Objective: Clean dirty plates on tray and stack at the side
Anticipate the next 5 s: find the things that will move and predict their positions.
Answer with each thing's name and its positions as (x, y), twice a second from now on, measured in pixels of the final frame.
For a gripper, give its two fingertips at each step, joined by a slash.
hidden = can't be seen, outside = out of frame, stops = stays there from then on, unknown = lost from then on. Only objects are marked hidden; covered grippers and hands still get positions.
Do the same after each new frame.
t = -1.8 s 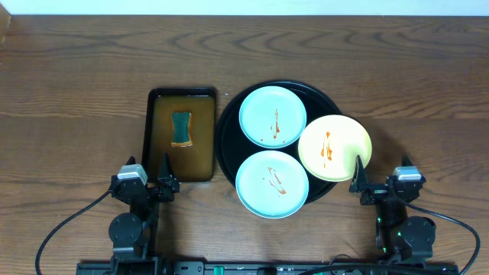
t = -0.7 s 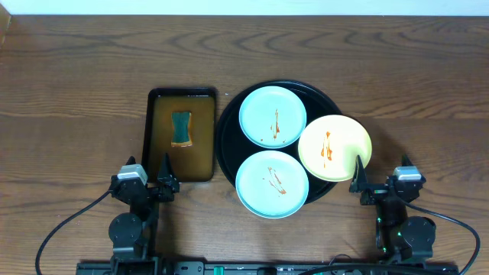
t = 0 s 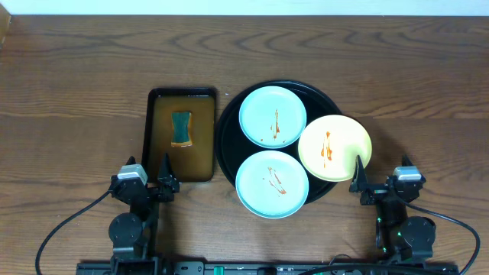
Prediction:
robot's left gripper: (134, 158)/(165, 155) (134, 158)/(165, 155) (134, 158)/(165, 155) (134, 158)/(165, 155) (136, 160)/(166, 156) (135, 143)/(167, 138) (137, 142)/(169, 137) (137, 133)/(168, 128) (158, 130)/(186, 127) (171, 129)/(196, 127) (171, 131)/(191, 130)
robot's right gripper: (358, 157)/(401, 156) (358, 157)/(401, 156) (358, 157)/(401, 156) (358, 157)/(401, 155) (358, 157)/(400, 157) (353, 146)/(394, 144) (334, 140)/(369, 137) (326, 152)/(353, 151) (302, 175)/(321, 175) (299, 188)/(315, 189) (298, 184)/(314, 186)

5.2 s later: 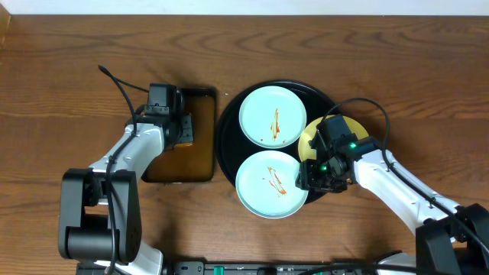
green and orange sponge: (182, 128) (182, 129) (179, 114) (179, 103) (179, 94) (183, 110) (197, 118) (224, 106) (261, 113) (276, 126) (251, 127)
light blue plate: (273, 117) (273, 117) (273, 117) (273, 117) (273, 117) (273, 117) (271, 117) (267, 116) (264, 118) stops
robot's left gripper: (176, 131)/(186, 130) (181, 130)/(182, 130) (177, 118)/(178, 118) (173, 107)/(175, 107) (175, 96)/(176, 96) (180, 115)/(182, 114) (186, 123)/(188, 122) (206, 108)/(207, 108) (258, 113)/(260, 113) (275, 124)/(277, 124) (247, 129)/(249, 129)
robot's right gripper: (297, 184)/(315, 186) (297, 183)/(314, 185) (300, 114)/(324, 113) (301, 91)/(322, 88) (294, 94)/(318, 89) (289, 106)/(311, 103) (290, 105)/(310, 103) (298, 110)/(300, 110) (293, 113)/(293, 113) stops

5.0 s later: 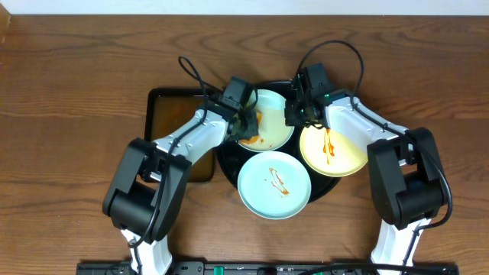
green and orange sponge: (251, 127) (263, 119) (274, 134) hidden hidden hidden (181, 121) stops
light blue plate: (262, 120) (262, 121) (261, 121) (260, 121) (259, 121) (259, 120) (257, 112) (275, 103) (299, 93) (332, 88) (410, 97)
robot's left gripper: (247, 129)/(249, 129) (259, 117)/(260, 117) (267, 135)/(268, 135) (230, 122)/(231, 122) (204, 105)/(205, 105) (171, 114)/(172, 113) (171, 117)/(174, 116) (172, 117)/(174, 117) (169, 119)/(171, 118) stops
robot's right gripper: (292, 115)/(292, 115) (292, 117)/(292, 117) (292, 117)/(292, 117) (291, 119)/(291, 119) (289, 119)/(292, 119) (289, 115)/(289, 115) (285, 100)/(285, 100) (316, 79)/(316, 79) (306, 75)/(306, 75) (339, 73)/(339, 73) (450, 111)/(450, 111)

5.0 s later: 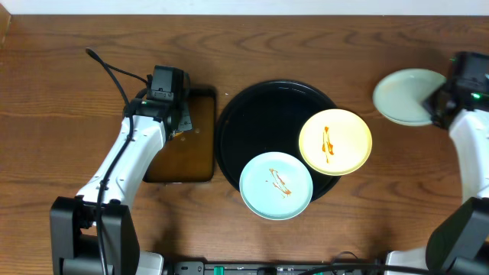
green and orange sponge: (179, 124) (179, 124) (179, 124) (180, 124) (191, 117) (230, 117) (283, 125) (299, 134) (286, 126) (282, 125) (278, 124)
light blue plate: (410, 97) (408, 119) (407, 128) stops
yellow plate: (335, 142) (335, 142) (335, 142) (333, 132) (312, 124) (298, 125) (294, 126) (293, 125) (286, 120) stops
robot's left gripper: (169, 120)/(170, 120) (169, 120)/(170, 120) (169, 120)/(171, 120) (169, 121)/(171, 121) (179, 117)/(181, 117) (227, 113)/(228, 113) (276, 124)/(277, 124) (292, 136)/(294, 136) (277, 125)/(278, 126) (279, 121)/(281, 122) (271, 117)/(272, 117)
robot's right gripper: (450, 111)/(450, 111) (435, 131)/(445, 141) (373, 135)/(390, 144) (361, 137)/(364, 138) (345, 124)/(345, 124) (324, 126)/(324, 126) (328, 127)/(328, 127) (329, 130)/(329, 130) (323, 124)/(325, 124) (309, 118)/(309, 118) (305, 124)/(305, 124)

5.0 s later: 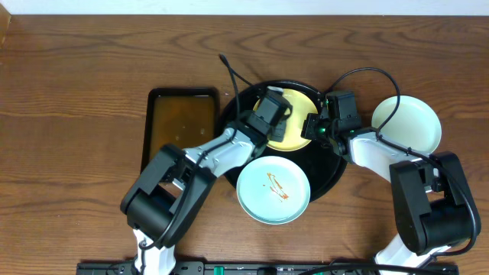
green and orange sponge: (278, 124) (276, 112) (283, 112) (286, 113) (273, 118) (279, 118) (270, 113) (251, 108) (184, 102) (184, 109) (184, 110)
light blue plate: (273, 189) (273, 189) (273, 189) (273, 189) (273, 189) (273, 189) (274, 190) (281, 192) stops
robot's left gripper: (271, 117)/(272, 117) (276, 109)/(277, 109) (283, 93)/(284, 94) (281, 111)/(282, 112) (265, 116)/(267, 116) (285, 108)/(286, 108) (271, 111)/(272, 112) (245, 100)/(247, 100) (180, 95)/(182, 95) (180, 102)/(181, 102) (180, 103)/(181, 103)
robot's right gripper: (305, 124)/(305, 124) (305, 125)/(305, 125) (305, 125)/(305, 125) (305, 125)/(305, 125) (305, 126)/(305, 126) (305, 126)/(305, 126) (305, 126)/(305, 126) (304, 126)/(304, 126) (313, 124)/(322, 125) (315, 132)/(316, 132) (308, 119)/(308, 119)

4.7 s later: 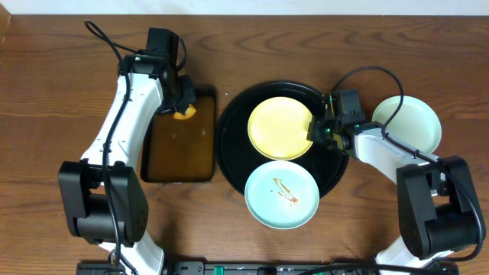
yellow plate: (281, 128) (287, 121) (294, 115) (311, 109) (352, 106) (392, 103) (413, 127) stops
robot's right gripper: (313, 128)/(313, 128) (308, 120)/(308, 120) (344, 101)/(344, 101) (324, 89)/(324, 89) (344, 93)/(344, 93) (429, 110)/(429, 110) (427, 109)/(441, 118) (313, 163)/(330, 163) (311, 186)/(325, 185) (313, 189)/(313, 189) (313, 191)/(315, 192)

